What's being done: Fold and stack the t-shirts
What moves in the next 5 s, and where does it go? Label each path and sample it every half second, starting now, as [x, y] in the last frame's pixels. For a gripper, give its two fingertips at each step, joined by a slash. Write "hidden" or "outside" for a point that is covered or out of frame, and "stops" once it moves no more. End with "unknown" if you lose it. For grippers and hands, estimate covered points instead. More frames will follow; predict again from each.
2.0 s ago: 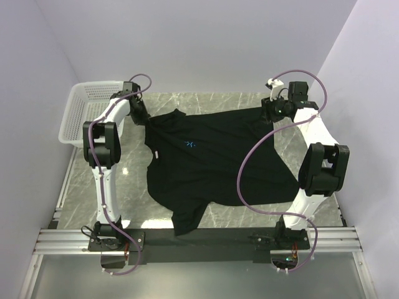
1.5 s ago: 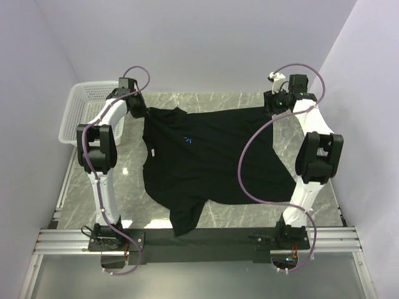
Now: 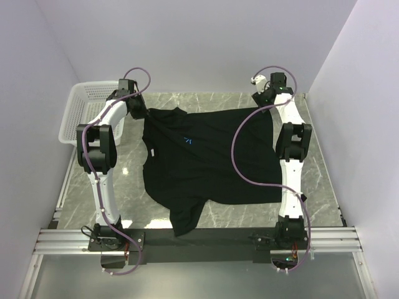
robot's left gripper: [149, 116]/[149, 116] [150, 118]/[150, 118] [149, 118]/[149, 118] [148, 114]/[148, 114] [147, 114]/[149, 113] [144, 114]/[152, 111] [145, 120]/[152, 117] [150, 112]/[150, 112] [149, 109]/[149, 109] [149, 106]/[150, 106] [146, 112]/[153, 107]
robot's right gripper: [260, 110]/[267, 105] [265, 112]/[267, 109] [266, 113]/[266, 113] [275, 97]/[275, 97] [271, 108]/[271, 108] [270, 108]/[270, 108] [270, 108]/[270, 108] [270, 108]/[270, 108] [283, 99]/[283, 99] [281, 102]/[281, 102] [278, 112]/[278, 112]

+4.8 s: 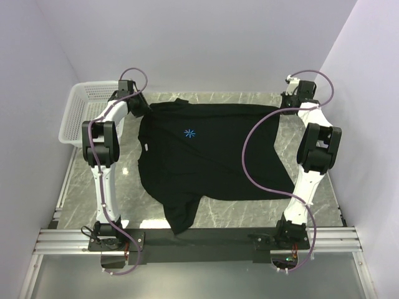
black t-shirt with blue star: [211, 156] [211, 156] [211, 156] [210, 154] [206, 149] [204, 145] [203, 141] [206, 132] [209, 113] [202, 96] [213, 118]
robot's left gripper: [147, 113]/[152, 110] [147, 106]/[155, 101] [154, 109]/[155, 108] [151, 98]/[151, 98] [140, 90]/[140, 90] [141, 85]/[141, 85] [141, 76]/[141, 76] [139, 76]/[139, 76] [121, 38]/[121, 38] [49, 1]/[50, 1] [73, 26]/[73, 26]
robot's right gripper: [280, 111]/[280, 111] [278, 111]/[278, 111] [277, 111]/[277, 111] [278, 110]/[278, 110] [283, 104]/[283, 104] [284, 96]/[284, 96] [283, 84]/[283, 84] [288, 77]/[288, 77] [328, 30]/[328, 30] [383, 4]/[383, 4] [371, 27]/[371, 27]

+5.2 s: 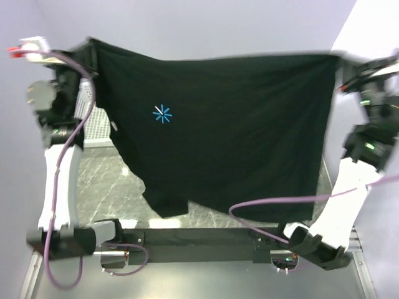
black t-shirt with blue star: [220, 131] [218, 158] [216, 143] [216, 143] [216, 144] [216, 145] [216, 145] [216, 144] [216, 145] stops
robot's left gripper: [93, 42]/[93, 42] [157, 100]/[157, 100] [157, 81]/[157, 81] [158, 87]/[158, 87] [159, 87]/[159, 87] [157, 97]/[157, 97] [155, 91]/[155, 91] [155, 85]/[155, 85] [157, 90]/[157, 90] [158, 96]/[158, 96] [157, 95]/[157, 95]
robot's right gripper: [340, 56]/[340, 56] [297, 109]/[297, 109] [300, 99]/[300, 99] [296, 96]/[296, 96] [290, 98]/[290, 98] [289, 99]/[289, 99] [290, 102]/[290, 102] [292, 95]/[292, 95] [286, 98]/[286, 98] [288, 102]/[288, 102] [287, 107]/[287, 107]

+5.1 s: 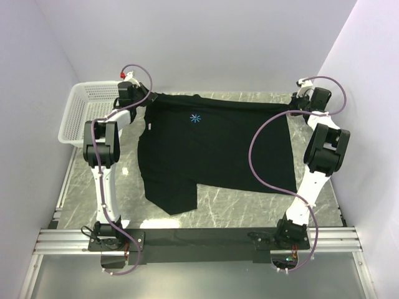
robot's left gripper: [157, 96]/[157, 96] [155, 98]/[155, 98] [157, 86]/[157, 86] [158, 87]/[158, 87] [156, 92]/[156, 92] [156, 93]/[156, 93] [155, 95]/[155, 95] [156, 97]/[156, 97] [156, 98]/[156, 98] [151, 103]/[158, 106] [147, 82]/[159, 83]
robot's right gripper: [287, 107]/[287, 107] [288, 109]/[288, 109] [289, 107]/[289, 107] [289, 106]/[289, 106] [290, 107]/[290, 107] [289, 108]/[289, 108] [290, 107]/[290, 107] [290, 112]/[290, 112] [289, 116]/[289, 116] [288, 118]/[292, 117] [286, 117]/[294, 114]

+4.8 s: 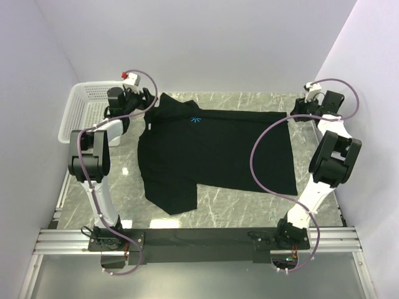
robot's left gripper: [146, 94]/[158, 98] [154, 92]/[164, 86] [156, 98]/[166, 90] [158, 99]/[165, 94] [164, 100]/[164, 100] [164, 99]/[164, 99] [167, 104]/[167, 104] [174, 115]/[174, 115] [178, 140]/[184, 141] [165, 108]/[175, 109] [175, 122]/[185, 120]
robot's right gripper: [290, 114]/[298, 111] [278, 127]/[285, 125] [277, 125]/[284, 124] [278, 123]/[285, 122] [281, 122]/[288, 122] [280, 123]/[287, 123] [281, 123]/[288, 122] [279, 126]/[287, 126] [279, 127]/[287, 126] [279, 128]/[286, 128] [278, 129]/[285, 129]

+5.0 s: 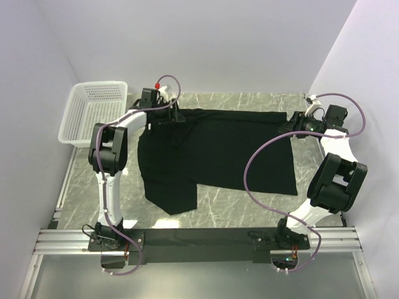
robot's left gripper: [175, 122]/[185, 120] [178, 119]/[185, 117] [181, 122]/[186, 121] [185, 123]/[185, 123] [191, 125]/[191, 125] [198, 144]/[203, 145] [172, 136]/[183, 137] [171, 156]/[178, 150] [174, 154]/[178, 149] [176, 155]/[177, 154] [176, 154]/[176, 154]

